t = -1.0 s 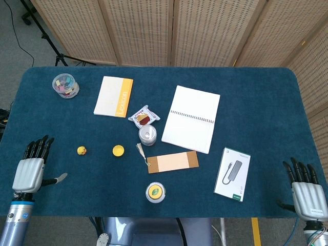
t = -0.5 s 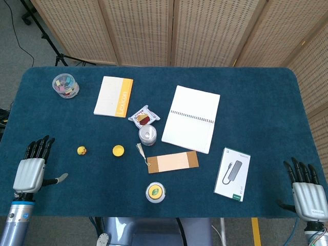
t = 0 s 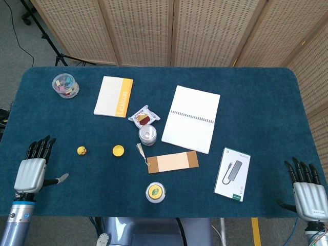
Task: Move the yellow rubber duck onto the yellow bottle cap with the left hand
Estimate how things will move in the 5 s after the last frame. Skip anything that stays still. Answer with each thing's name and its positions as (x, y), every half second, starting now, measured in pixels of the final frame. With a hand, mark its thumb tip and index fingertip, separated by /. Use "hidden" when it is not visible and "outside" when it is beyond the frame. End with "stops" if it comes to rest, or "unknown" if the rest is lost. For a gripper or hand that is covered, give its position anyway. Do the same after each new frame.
left robot hand: (68, 174)/(55, 139) (68, 174)/(56, 138) (68, 166)/(58, 136) (70, 157)/(64, 139) (78, 159)/(72, 141) (80, 156)/(75, 142) (80, 158)/(75, 144) (81, 156)/(77, 144) (83, 155)/(79, 145) (85, 155)/(80, 146) (85, 156)/(80, 147)

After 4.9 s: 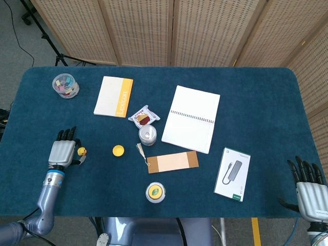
yellow rubber duck: (82, 152) (83, 152) (84, 152) (89, 148) (103, 146) (115, 145) (117, 148) stops
left robot hand: (85, 156)/(80, 147) (85, 155)/(80, 148) (86, 154)/(80, 147) (91, 151)/(86, 144) (106, 148)/(101, 141) (117, 148)/(112, 141) (120, 151)/(115, 144) (120, 153)/(116, 145) (120, 156)/(115, 143) (115, 154)/(111, 135) (94, 158)/(88, 132)

